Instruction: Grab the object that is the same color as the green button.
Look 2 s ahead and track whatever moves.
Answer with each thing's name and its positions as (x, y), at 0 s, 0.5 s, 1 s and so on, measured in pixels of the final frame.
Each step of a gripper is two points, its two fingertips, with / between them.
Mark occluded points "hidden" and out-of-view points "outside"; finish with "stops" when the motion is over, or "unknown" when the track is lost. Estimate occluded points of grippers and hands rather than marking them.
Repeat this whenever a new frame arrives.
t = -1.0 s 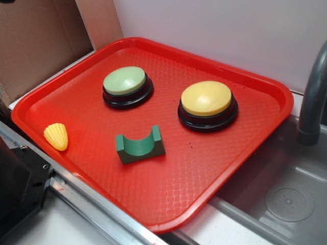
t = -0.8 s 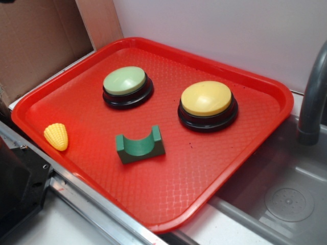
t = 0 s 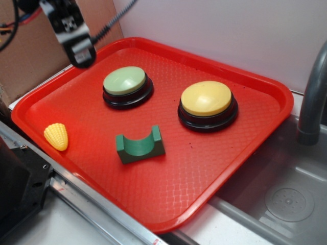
green arch block: (141, 146) (141, 146) (141, 146) (141, 143) (136, 135)
robot's right gripper: (79, 38)/(94, 59) (129, 103)/(140, 129) (144, 138)/(156, 168) (144, 140)/(155, 159) (131, 111)/(145, 125)

